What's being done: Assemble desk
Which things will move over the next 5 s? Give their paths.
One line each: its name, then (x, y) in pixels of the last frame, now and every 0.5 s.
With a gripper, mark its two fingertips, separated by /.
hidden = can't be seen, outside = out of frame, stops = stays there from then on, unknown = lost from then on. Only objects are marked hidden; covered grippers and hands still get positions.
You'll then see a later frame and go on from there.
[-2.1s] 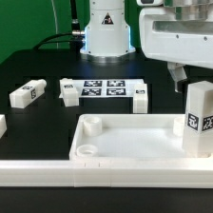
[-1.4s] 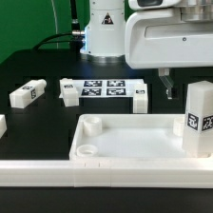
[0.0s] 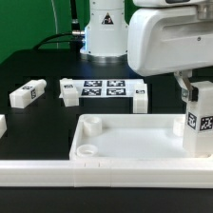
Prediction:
white square tabletop: (143, 142) (143, 142) (143, 142) (143, 142) (143, 142) (143, 142) (143, 142) (143, 142) (143, 142) (136, 139) (128, 133)
white table leg: (200, 121) (199, 121) (198, 121) (199, 121) (200, 121) (200, 121) (200, 121) (200, 121) (200, 121) (191, 121) (173, 120)
gripper: (195, 99)/outside (189, 98)/(211, 97) (191, 96)/(211, 99) (193, 95)/(209, 100) (180, 95)/outside (175, 100)/outside (179, 104)/outside (187, 103)/(211, 98) (190, 102)/(210, 99) (187, 100)/(209, 101) (167, 98)/(187, 102)

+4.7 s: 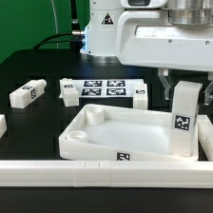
white square tabletop: (131, 137) (127, 130) (124, 134) (127, 135) stops
white table leg: (185, 120) (166, 119) (174, 116) (181, 112) stops
gripper: (179, 99)/(200, 102) (160, 97)/(178, 103) (152, 94)/(185, 104) (148, 73)/(195, 78) (146, 74)/(194, 79) (145, 73)/(193, 77) (118, 64)/(162, 66) (99, 74)/(139, 75) (94, 83)/(130, 84) (113, 85)/(147, 87) (111, 85)/(145, 86)

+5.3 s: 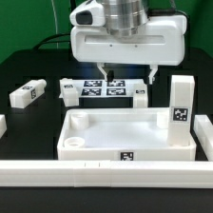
white table leg: (140, 97) (140, 97) (140, 97) (140, 97) (140, 97) (140, 97) (140, 97) (139, 97) (136, 96) (129, 82) (122, 72)
gripper: (113, 81)/(146, 82) (112, 81)/(144, 83) (114, 87)/(146, 86) (115, 91)/(147, 91) (119, 95)/(151, 95) (122, 98)/(153, 98) (120, 101)/(151, 101) (121, 102)/(151, 103) (129, 103)/(143, 103) (119, 86)/(134, 85) (117, 79)/(133, 78)

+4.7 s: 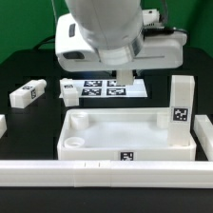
white table leg: (125, 73) (120, 72) (118, 72) (115, 78) (109, 82) (95, 85) (79, 87) (67, 90) (69, 92) (70, 95) (75, 96)
gripper: (117, 75)/(133, 74) (114, 83)/(130, 82) (109, 59)/(127, 58) (104, 61)/(124, 59) (98, 55)/(119, 54) (76, 56)/(97, 56) (67, 56)/(88, 57) (58, 57)/(80, 59) (60, 59)/(81, 61) (60, 63)/(81, 65) (66, 65)/(87, 66)

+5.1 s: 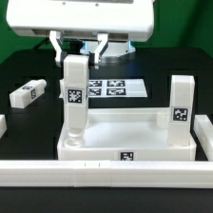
white table leg: (76, 97) (76, 102) (74, 102) (75, 102) (76, 103) (75, 107) stops
gripper: (66, 65)/(88, 66) (66, 71)/(87, 73) (64, 72)/(85, 73) (65, 71)/(86, 73) (67, 71)/(87, 73) (66, 78)/(86, 80) (66, 79)/(86, 81) (55, 79)/(97, 82) (49, 65)/(95, 68) (50, 68)/(97, 70) (58, 80)/(103, 79)

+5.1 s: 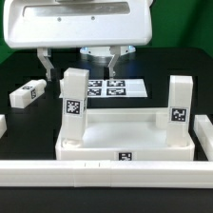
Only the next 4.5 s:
white square tabletop: (125, 135) (125, 135) (126, 135) (128, 135) (131, 136) (141, 138) (142, 138) stops
white table leg: (179, 113) (179, 113) (180, 113) (182, 113) (185, 113) (196, 115) (198, 115) stops
white table leg: (75, 108) (74, 108) (73, 107) (73, 107) (76, 107) (86, 109) (89, 109) stops
gripper: (59, 81)/(103, 80) (55, 84)/(100, 81) (59, 83)/(83, 82) (61, 83)/(81, 82) (66, 82)/(82, 83) (82, 83)/(92, 86) (85, 82)/(95, 87) (76, 84)/(104, 88) (70, 85)/(111, 87) (67, 87)/(113, 85)

